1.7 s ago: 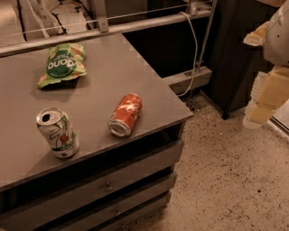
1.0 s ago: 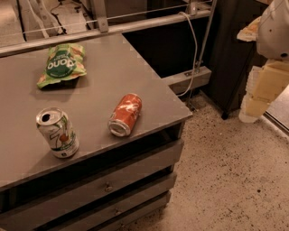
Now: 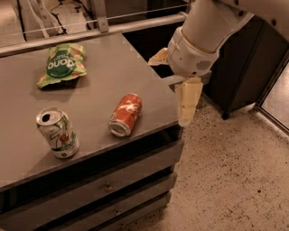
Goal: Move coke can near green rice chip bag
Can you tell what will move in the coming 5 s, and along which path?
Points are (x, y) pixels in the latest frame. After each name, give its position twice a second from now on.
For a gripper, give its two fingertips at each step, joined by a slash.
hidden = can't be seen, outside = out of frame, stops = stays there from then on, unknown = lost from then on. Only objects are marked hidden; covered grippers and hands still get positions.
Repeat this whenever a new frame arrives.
red coke can: (126, 115) (126, 115) (126, 115) (126, 115) (126, 115) (126, 117) (127, 118) (128, 118) (126, 111) (125, 102) (131, 90)
robot gripper: (149, 63)/(184, 125) (147, 65)/(183, 126) (136, 72)/(177, 126) (122, 84)/(168, 127) (111, 93)/(160, 129) (112, 105)/(153, 133) (116, 110)/(149, 134) (119, 111)/(147, 133) (118, 101)/(142, 124) (117, 91)/(138, 115) (123, 80)/(144, 101)

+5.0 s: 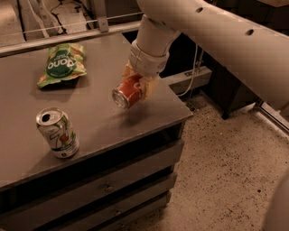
red coke can: (131, 90) (135, 82) (135, 76) (133, 70) (131, 65) (130, 67) (128, 68) (123, 64) (116, 58) (110, 54) (107, 54)
robot gripper: (123, 80)/(144, 101) (128, 73)/(146, 92) (128, 67)/(146, 85) (126, 62)/(144, 79) (124, 56)/(142, 74) (123, 56)/(140, 75) (121, 57)/(138, 76) (116, 53)/(132, 72) (109, 47)/(125, 66) (104, 43)/(119, 63) (101, 44)/(116, 63)

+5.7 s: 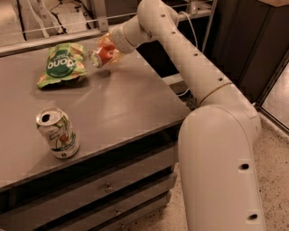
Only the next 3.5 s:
red coke can: (103, 54) (100, 54) (96, 54) (96, 54) (95, 54) (94, 53) (94, 53) (96, 54)
robot gripper: (97, 44)/(112, 64) (92, 38)/(110, 68) (86, 22)/(113, 70) (88, 28)/(113, 70) (93, 34)/(108, 60) (102, 37)/(106, 43) (99, 23)/(113, 47) (93, 13)/(118, 55)

